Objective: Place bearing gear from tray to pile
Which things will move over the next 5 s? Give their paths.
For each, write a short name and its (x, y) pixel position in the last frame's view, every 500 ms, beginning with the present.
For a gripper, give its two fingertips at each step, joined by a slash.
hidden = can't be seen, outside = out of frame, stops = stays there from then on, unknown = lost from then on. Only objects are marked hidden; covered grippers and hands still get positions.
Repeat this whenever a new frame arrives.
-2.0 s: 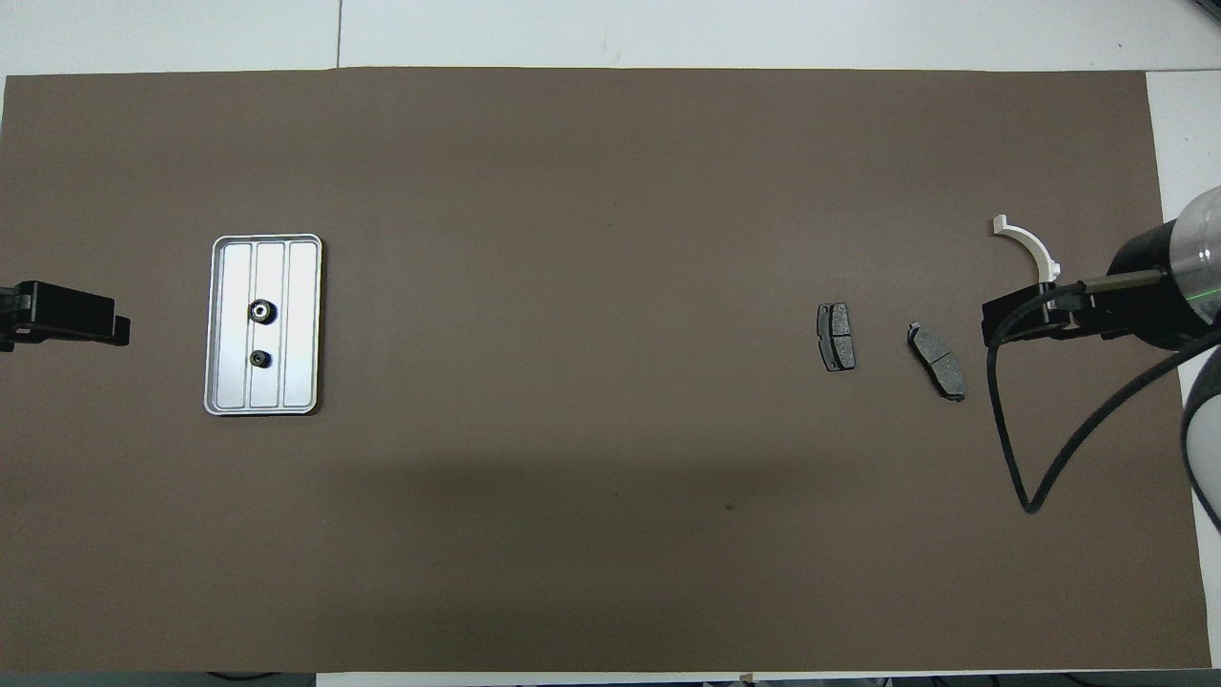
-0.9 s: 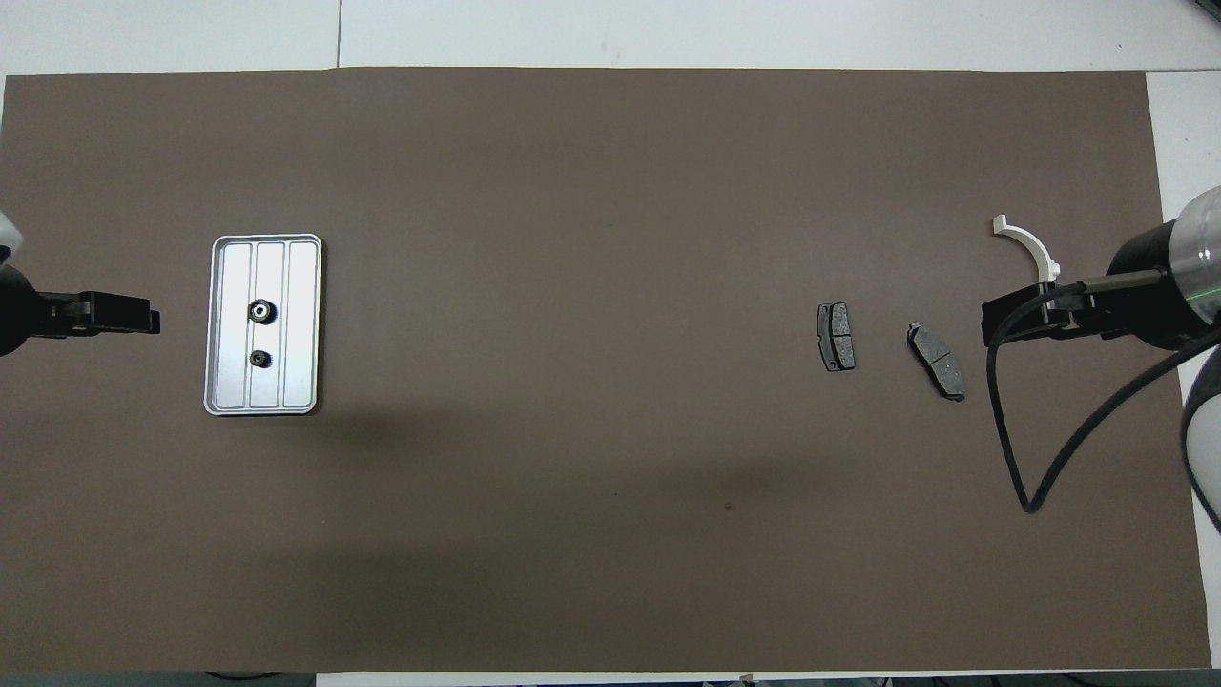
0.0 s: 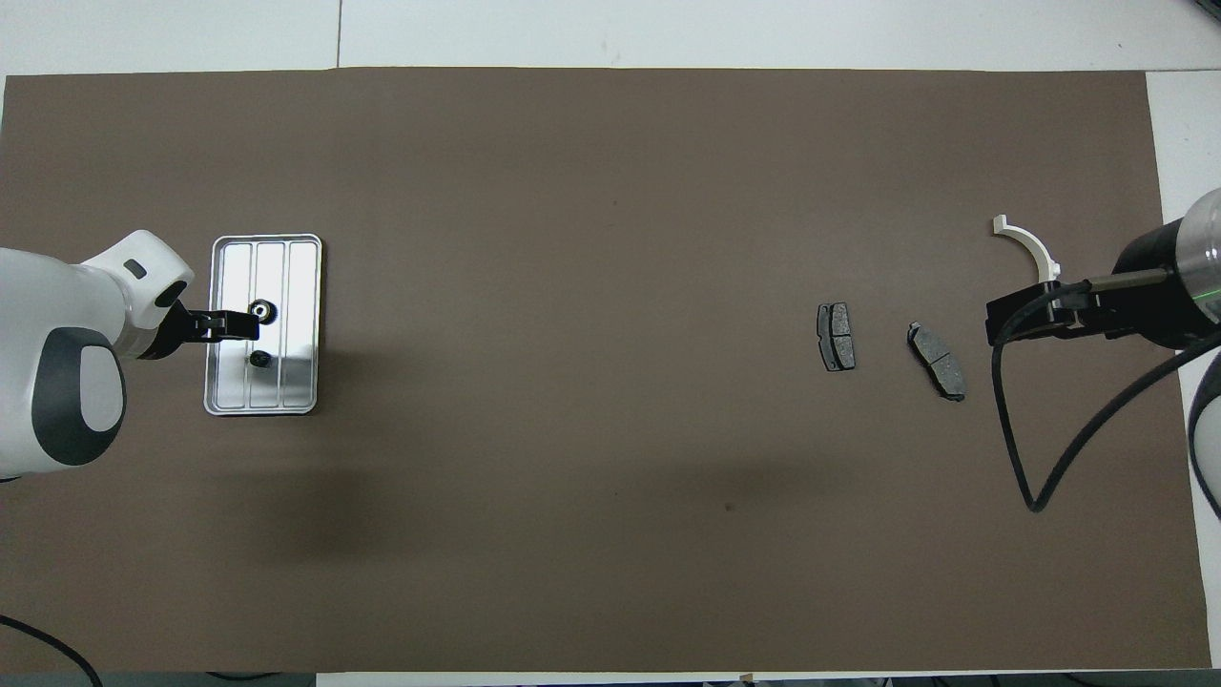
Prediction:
robot's left gripper: (252, 332)/(182, 336) (268, 353)/(201, 356) (296, 362)/(231, 364) (289, 360)/(228, 363) (289, 357)/(228, 361) (284, 359)/(240, 361) (270, 352)/(253, 353) (252, 298)/(233, 300) (497, 336)/(478, 341) (532, 363)/(516, 368) (545, 362)/(529, 367)
robot's right gripper: (1110, 325)/(1000, 332) (1112, 326)/(1001, 332) (1113, 326)/(1002, 332) (1114, 318)/(1003, 324) (1130, 312)/(1019, 315) (1139, 310)/(1027, 312) (1138, 310)/(1027, 312) (1139, 310)/(1027, 312) (1137, 311)/(1026, 313) (1060, 303)/(965, 305) (958, 291)/(879, 291)

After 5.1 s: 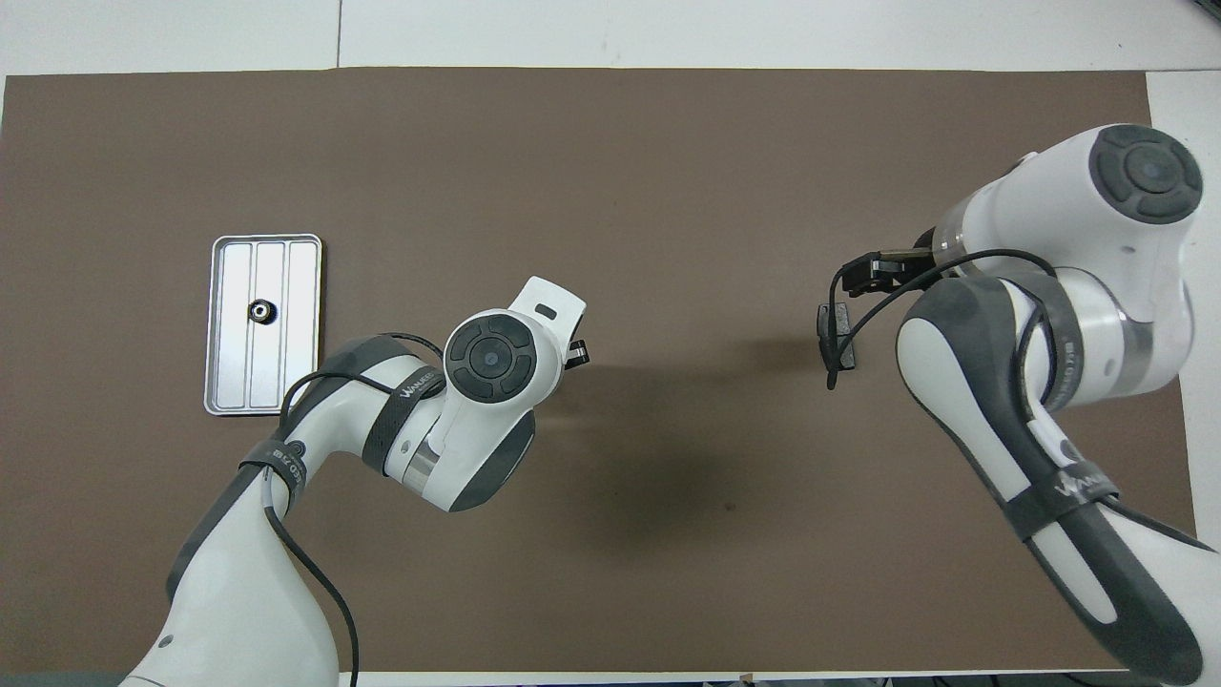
robot's left gripper: (544, 361)/(528, 366) (545, 361)/(527, 367) (549, 340)/(485, 359) (299, 274)/(218, 281) (226, 273)/(152, 277) (255, 278)/(192, 280) (271, 305)/(210, 306) (280, 312)/(221, 313) (269, 309)/(245, 309) (248, 288)/(222, 288) (189, 254)/(158, 256)
robot's right gripper: (923, 289)/(848, 287) (855, 293)/(785, 288) (829, 301)/(758, 294) (746, 341)/(676, 326) (634, 387)/(570, 362) (581, 379)/(518, 355) (568, 399)/(509, 377) (574, 371)/(520, 349) (574, 364)/(521, 341) (572, 368)/(523, 346) (563, 367)/(526, 350)

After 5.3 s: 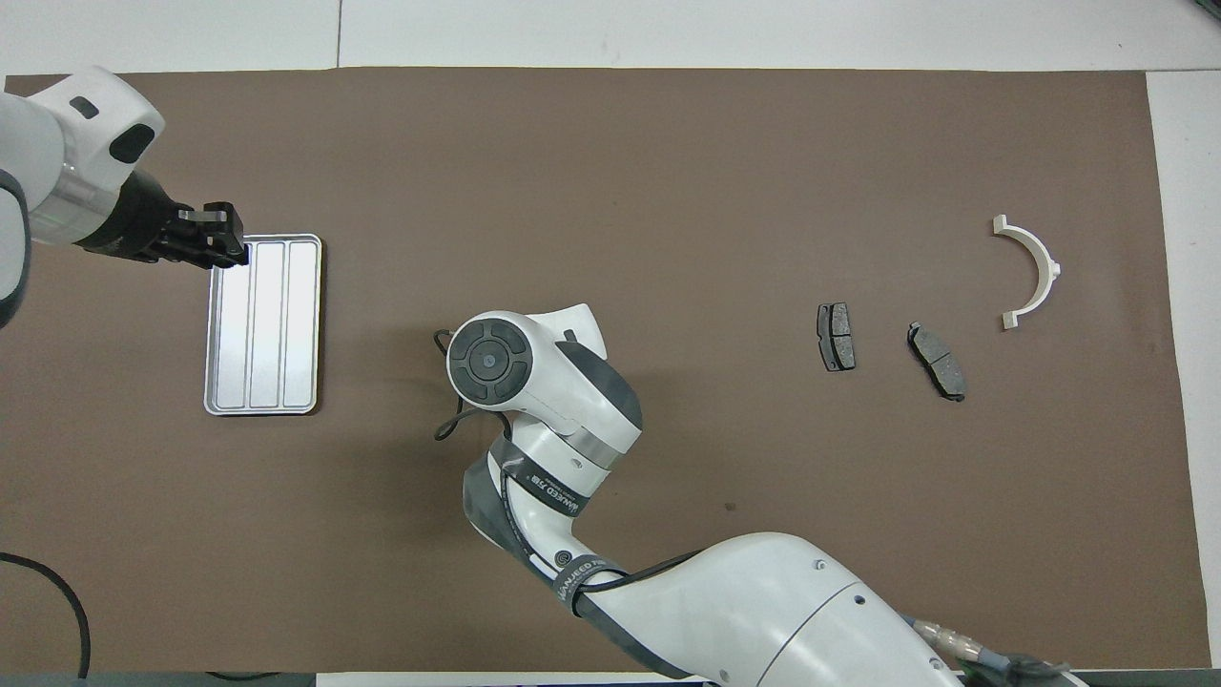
robot's left gripper: (239, 252)/(209, 256) (242, 252)/(212, 257) (297, 252)/(266, 258) (537, 320)/(509, 330) (560, 347)/(536, 357) (577, 360)/(554, 369) (576, 369)/(554, 379) (583, 360)/(542, 378) (461, 262)/(383, 289) (115, 211)/(6, 237) (94, 298)/outside
robot's right gripper: (552, 364)/(533, 356) (559, 366)/(539, 358) (683, 284)/(660, 280) (910, 223)/(886, 226) (939, 232)/(918, 237) (934, 236)/(914, 241) (943, 231)/(908, 241) (955, 218)/(890, 240) (890, 245)/(815, 255) (707, 321)/(634, 302) (599, 373)/(537, 346)

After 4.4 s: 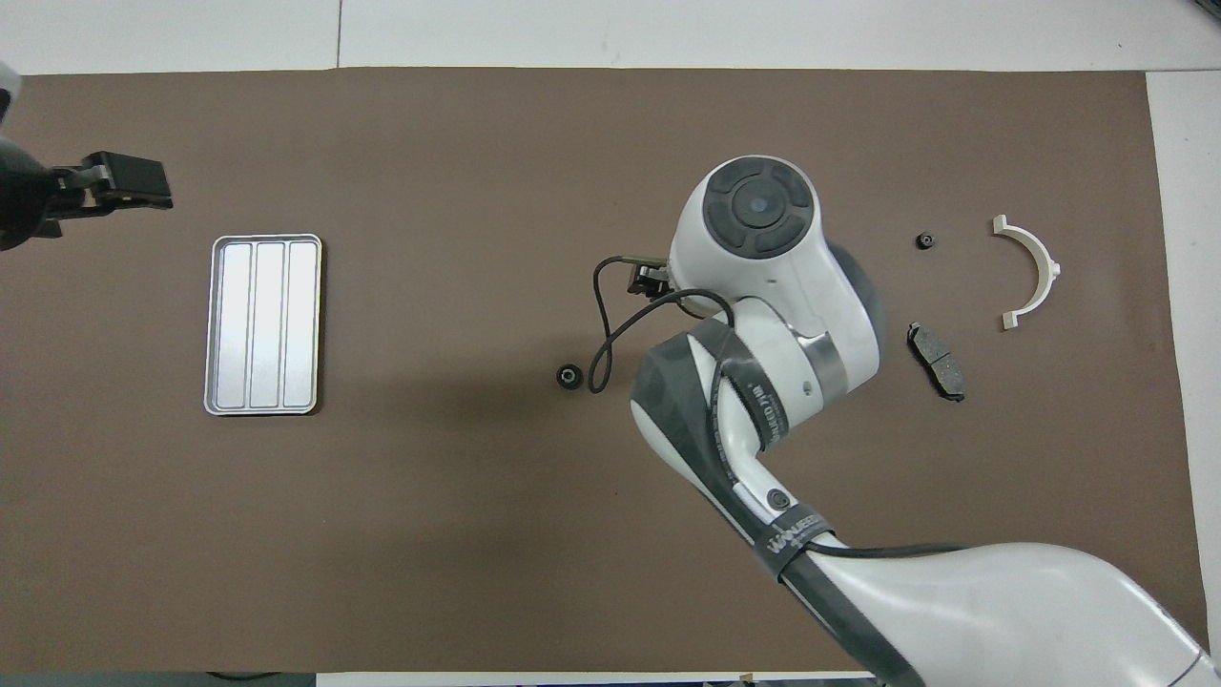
robot's left gripper: (156, 194)/(51, 221) (89, 291)/outside (92, 294)/outside (72, 296)/outside (81, 299)/outside (83, 308)/outside (88, 327)/outside stops
robot's right gripper: (734, 308)/(660, 294) (609, 370)/(545, 343) (594, 366)/(533, 341) (601, 384)/(542, 360) (578, 379)/(548, 367) (578, 377)/(556, 368) (729, 277)/(701, 276) (886, 229)/(860, 234) (875, 244)/(852, 249) (871, 245)/(847, 250) (903, 227)/(838, 241)

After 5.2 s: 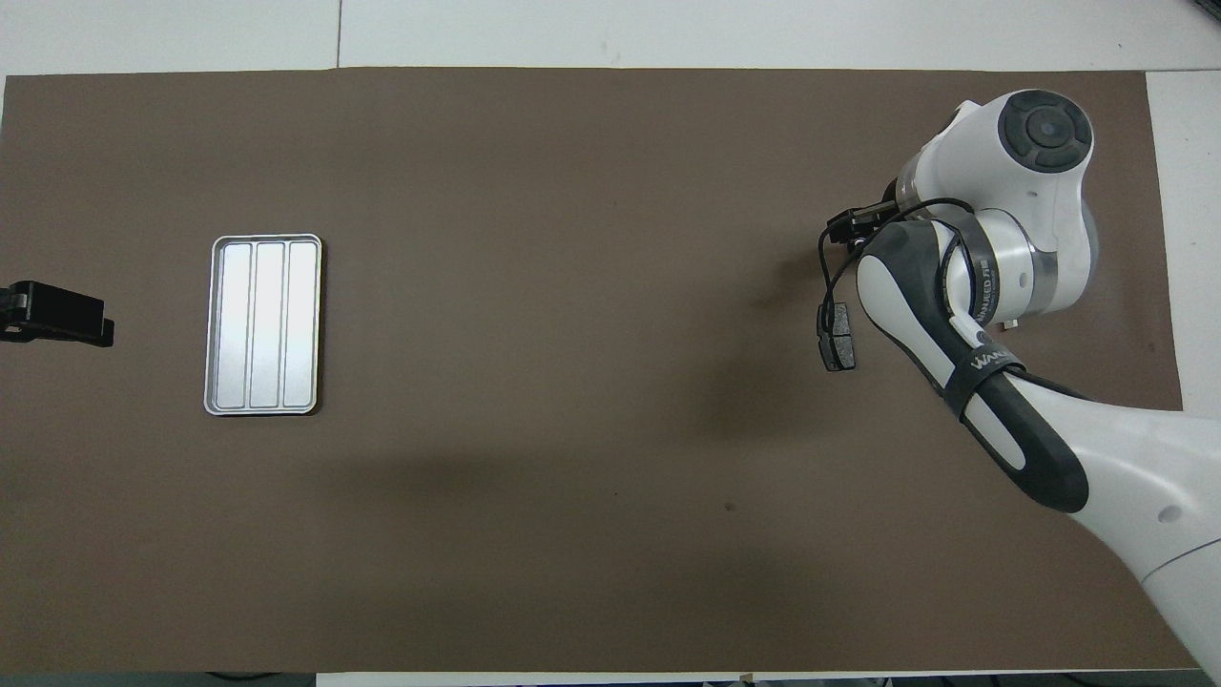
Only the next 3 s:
robot's right gripper: (914, 217)/(846, 231) (918, 213)/(849, 228) (962, 213)/(887, 227) (1092, 299)/(987, 313) (1146, 358)/(1028, 373) (1148, 366)/(1029, 380) (1164, 357)/(1040, 369)

